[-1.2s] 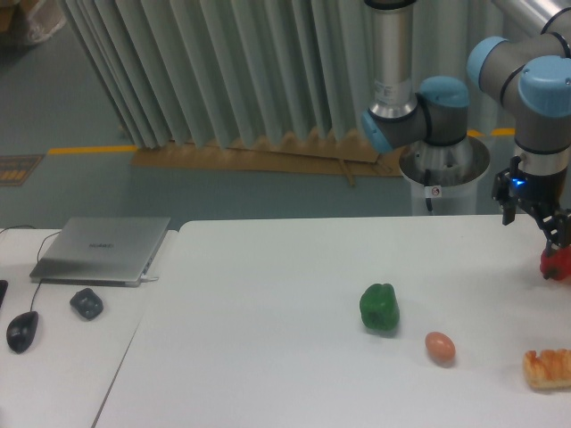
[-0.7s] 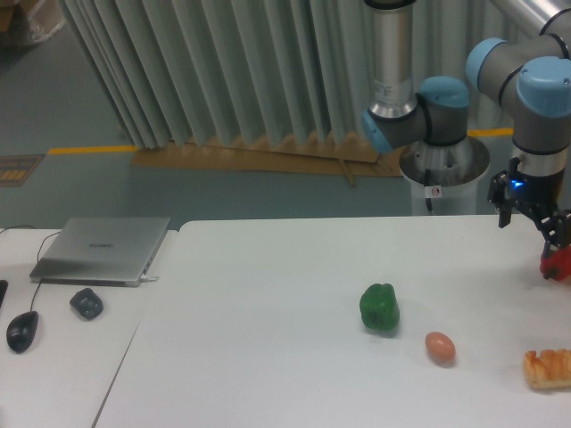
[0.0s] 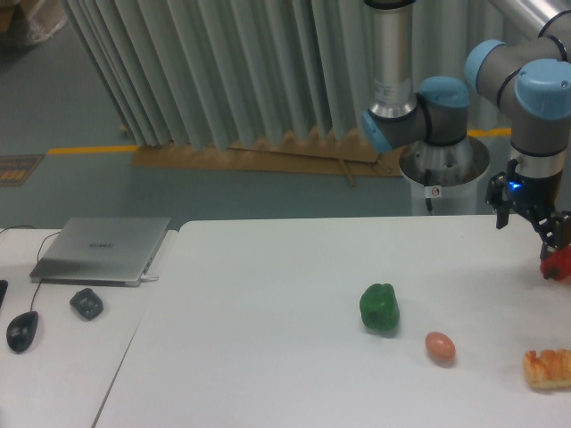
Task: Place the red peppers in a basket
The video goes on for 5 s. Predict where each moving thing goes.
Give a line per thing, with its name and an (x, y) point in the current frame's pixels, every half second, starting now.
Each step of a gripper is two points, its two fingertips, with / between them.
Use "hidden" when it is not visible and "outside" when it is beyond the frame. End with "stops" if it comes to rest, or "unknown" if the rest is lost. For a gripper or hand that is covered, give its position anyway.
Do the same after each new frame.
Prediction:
gripper: (547, 255)/(504, 227) (545, 256)/(503, 228) (540, 271)/(505, 239) outside/(532, 241) outside/(529, 243) outside/(537, 240) outside/(544, 240) outside/(543, 240) outside/(549, 242) outside/(550, 248) outside/(558, 251)

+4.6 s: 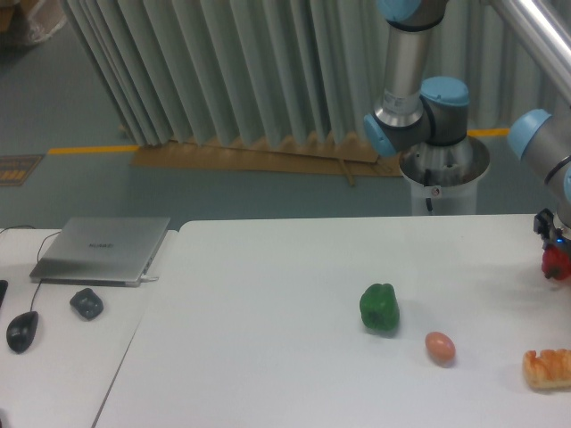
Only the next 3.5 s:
red bell pepper: (558, 262) (556, 252) (560, 230) (562, 218) hidden hidden hidden hidden
gripper: outside/(556, 253) outside/(556, 245) (551, 230)/(537, 217) outside outside outside outside outside

